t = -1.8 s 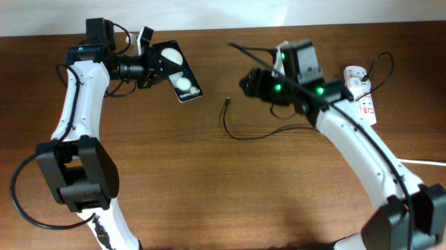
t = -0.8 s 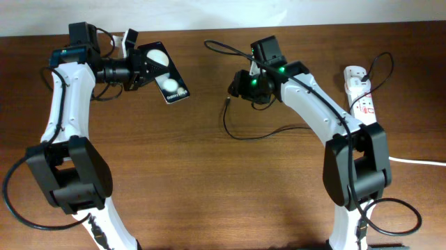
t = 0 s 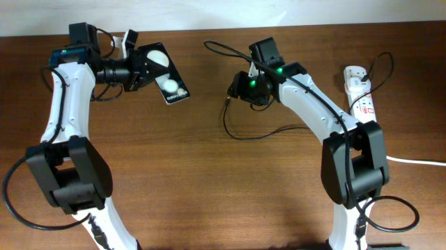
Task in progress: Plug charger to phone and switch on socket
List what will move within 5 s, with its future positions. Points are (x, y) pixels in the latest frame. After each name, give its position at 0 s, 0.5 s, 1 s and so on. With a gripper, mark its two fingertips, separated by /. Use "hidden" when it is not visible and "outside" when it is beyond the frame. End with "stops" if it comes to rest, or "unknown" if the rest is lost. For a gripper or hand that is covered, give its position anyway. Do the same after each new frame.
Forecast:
robot's right gripper: (229, 91)/(242, 96) (229, 97)/(241, 102) (224, 99)/(236, 104) (224, 100)/(236, 104) (224, 99)/(236, 104) (226, 105)/(236, 109) (218, 108)/(227, 112) (219, 107)/(227, 110) (223, 109)/(224, 110) (230, 104)/(230, 104) (234, 100)/(234, 100)

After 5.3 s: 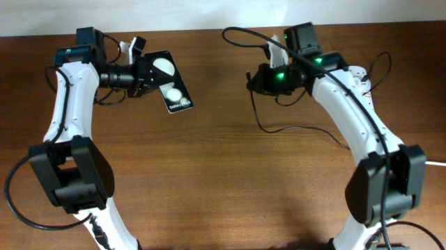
black Galaxy phone: (169, 82) (183, 86) (194, 86) (199, 80) (203, 75) (205, 72) (207, 68) (211, 67) (218, 70) (219, 70) (222, 71)
black charger cable: (318, 127) (322, 133) (326, 136) (330, 137) (330, 137) (324, 136) (318, 135) (314, 134) stops
robot's left gripper: (172, 79)/(172, 79) (183, 82)/(183, 82) (199, 87)/(199, 86) (203, 85)/(204, 85) (207, 68)/(207, 68) (207, 63)/(207, 63) (207, 63)/(207, 63) (218, 67)/(218, 67) (221, 67)/(221, 67) (223, 68)/(223, 68) (225, 69)/(225, 69)
robot's right gripper: (249, 86)/(249, 86) (266, 100)/(266, 100) (271, 114)/(271, 114) (277, 130)/(277, 130) (277, 121)/(277, 121) (272, 114)/(272, 114) (245, 121)/(245, 121) (240, 121)/(240, 121) (235, 125)/(235, 125) stops

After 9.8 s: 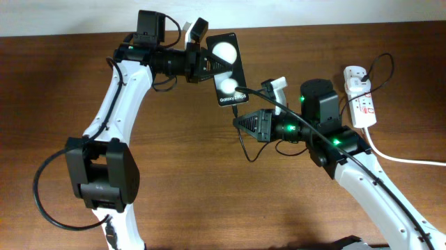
black Galaxy phone: (227, 69) (229, 71) (231, 72) (231, 74) (227, 81) (223, 87) (220, 95) (220, 106) (221, 107) (223, 110) (222, 112)
robot's left gripper: (231, 68)/(231, 68) (233, 69)/(233, 69) (234, 70)/(235, 70) (234, 71)/(234, 71) (225, 87)/(226, 87) (220, 96)/(220, 96) (221, 95)/(222, 95) (221, 105)/(222, 104) (223, 106)/(223, 106) (224, 107)/(225, 107) (223, 110)/(224, 110)
robot's right gripper: (236, 121)/(236, 121) (237, 122)/(237, 122) (237, 121)/(240, 121) (236, 122)/(246, 123) (242, 123)/(254, 124) (243, 126)/(255, 126) stops

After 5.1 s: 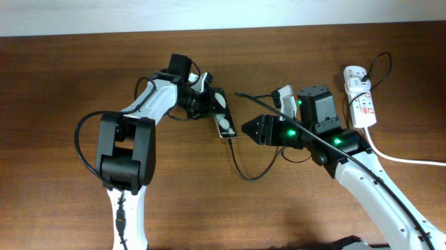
black Galaxy phone: (222, 112) (220, 116) (222, 117) (222, 117) (221, 117) (219, 119) (218, 120) stops
robot's left gripper: (223, 111)/(223, 111) (222, 115)/(222, 114) (223, 115)/(224, 114) (222, 115)/(224, 114) (222, 116)/(224, 113) (219, 117)/(226, 112) (212, 123)/(224, 115) (198, 127)/(213, 118) (178, 93)/(195, 87) (143, 43)/(180, 34) (127, 50)/(169, 41)
robot's right gripper: (244, 128)/(257, 129) (244, 128)/(257, 129) (244, 128)/(257, 129) (244, 128)/(257, 129) (244, 128)/(257, 129) (244, 128)/(257, 129) (244, 128)/(257, 129) (244, 128)/(257, 129) (247, 130)/(259, 131) (310, 103)/(318, 107) (403, 91)/(403, 91)

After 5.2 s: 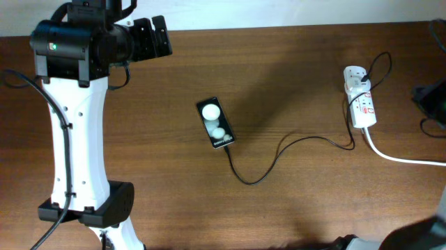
robot's right gripper: (415, 90)/(415, 90) (407, 91)/(407, 91) (388, 90)/(388, 90) (377, 90)/(377, 90) (369, 92)/(369, 92) (368, 93)/(368, 93) (368, 94)/(368, 94) (367, 94)/(367, 94) (366, 95)/(366, 95) (364, 96)/(364, 96) (367, 94)/(367, 94)

